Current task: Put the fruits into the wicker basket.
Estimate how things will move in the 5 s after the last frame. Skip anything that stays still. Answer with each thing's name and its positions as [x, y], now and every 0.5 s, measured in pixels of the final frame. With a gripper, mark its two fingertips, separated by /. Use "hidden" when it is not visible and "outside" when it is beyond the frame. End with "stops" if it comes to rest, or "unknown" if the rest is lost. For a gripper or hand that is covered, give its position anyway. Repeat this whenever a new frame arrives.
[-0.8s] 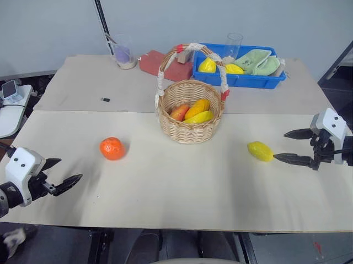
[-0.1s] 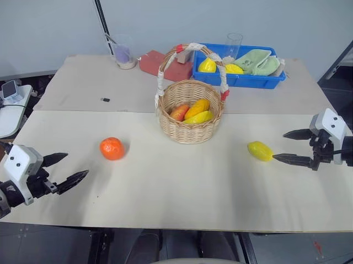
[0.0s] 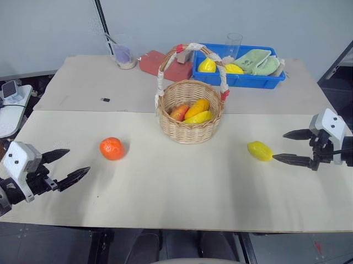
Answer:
orange: [112, 148] [112, 148] [112, 148] [128, 137] [158, 116] [176, 101] [175, 100] [175, 100] [174, 99] stops
yellow lemon: [261, 151] [261, 151] [261, 151] [261, 151] [261, 151] [261, 151] [261, 150] [221, 128] [185, 105] [181, 110] [176, 116]
left gripper: [70, 150]/[90, 167] [90, 144]/[111, 156] [101, 142]/[124, 150] [120, 132]/[140, 141] [160, 101]/[179, 117] [184, 108]/[196, 133] [182, 141]/[184, 174] [162, 135]/[170, 165] [148, 124]/[162, 150] [152, 118]/[167, 144] [155, 111]/[172, 137]
right gripper: [282, 136]/[272, 156] [261, 127]/[253, 151] [229, 116]/[223, 146] [220, 116]/[216, 149] [241, 110]/[229, 138] [263, 120]/[246, 140] [268, 140]/[253, 153] [227, 123]/[213, 135] [196, 97]/[182, 106] [203, 94]/[192, 99] [211, 90]/[203, 91]

